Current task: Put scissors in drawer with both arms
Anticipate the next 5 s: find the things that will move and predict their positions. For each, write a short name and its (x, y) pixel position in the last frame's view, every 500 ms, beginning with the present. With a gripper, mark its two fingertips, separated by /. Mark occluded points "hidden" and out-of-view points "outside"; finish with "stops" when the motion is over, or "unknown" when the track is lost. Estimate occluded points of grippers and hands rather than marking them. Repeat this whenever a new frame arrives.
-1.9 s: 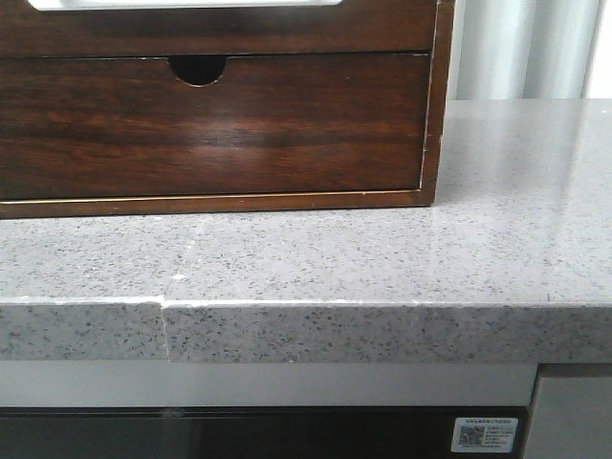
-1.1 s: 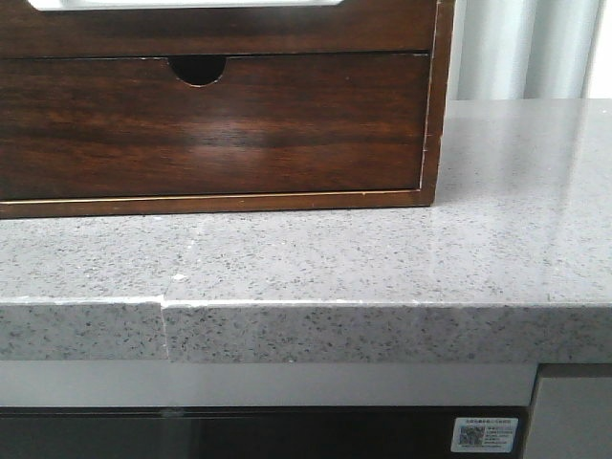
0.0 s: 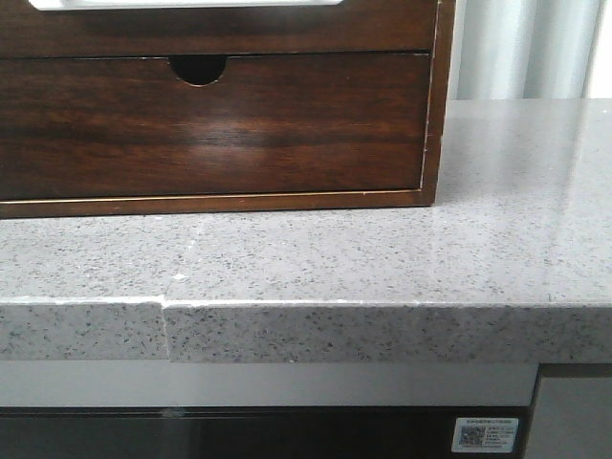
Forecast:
wooden drawer with white handle: (210, 25) (210, 25) (210, 25) (210, 25) (210, 25) (210, 25) (210, 25) (210, 25) (210, 25) (212, 24) (226, 29)
left gripper: outside outside outside outside outside outside (41, 55)/(32, 47) (88, 51)/(78, 41) (107, 15)/(103, 9) (111, 5)/(107, 0) outside

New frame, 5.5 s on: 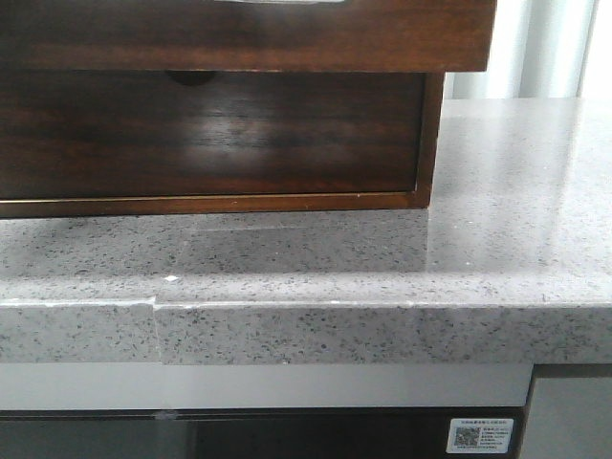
wooden drawer with white handle: (239, 33) (241, 36) (247, 44) stops

